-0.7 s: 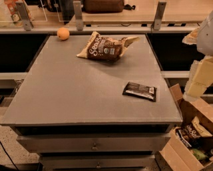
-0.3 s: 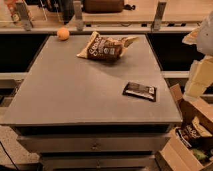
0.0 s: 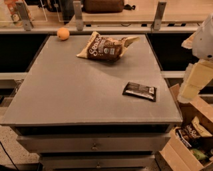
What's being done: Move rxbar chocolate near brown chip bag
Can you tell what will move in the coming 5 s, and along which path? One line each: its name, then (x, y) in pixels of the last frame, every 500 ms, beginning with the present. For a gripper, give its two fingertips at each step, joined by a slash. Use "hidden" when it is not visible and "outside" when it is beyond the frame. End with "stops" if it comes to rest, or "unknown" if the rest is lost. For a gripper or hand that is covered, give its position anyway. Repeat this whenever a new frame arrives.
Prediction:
black rxbar chocolate bar: (140, 92) (140, 92) (140, 92) (140, 91) (140, 91) (140, 91) (137, 92) (135, 92) (135, 89) (135, 85) (134, 77)
robot gripper with beige fingers: (183, 100)/(183, 45) (171, 103)/(174, 56) (160, 106)/(165, 66) (152, 108)/(158, 75) (149, 105)/(154, 78) (147, 103)/(150, 81) (145, 101)/(147, 84) (143, 97)/(145, 85) (143, 94)/(144, 82) (143, 90)/(144, 79) (142, 81)/(143, 71)

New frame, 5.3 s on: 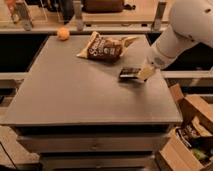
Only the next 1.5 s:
black rxbar chocolate bar: (133, 74) (129, 71) (124, 69) (121, 68)
robot gripper with beige fingers: (140, 78)/(142, 68) (135, 75)/(137, 66) (131, 73)/(133, 65) (127, 72)/(130, 64)

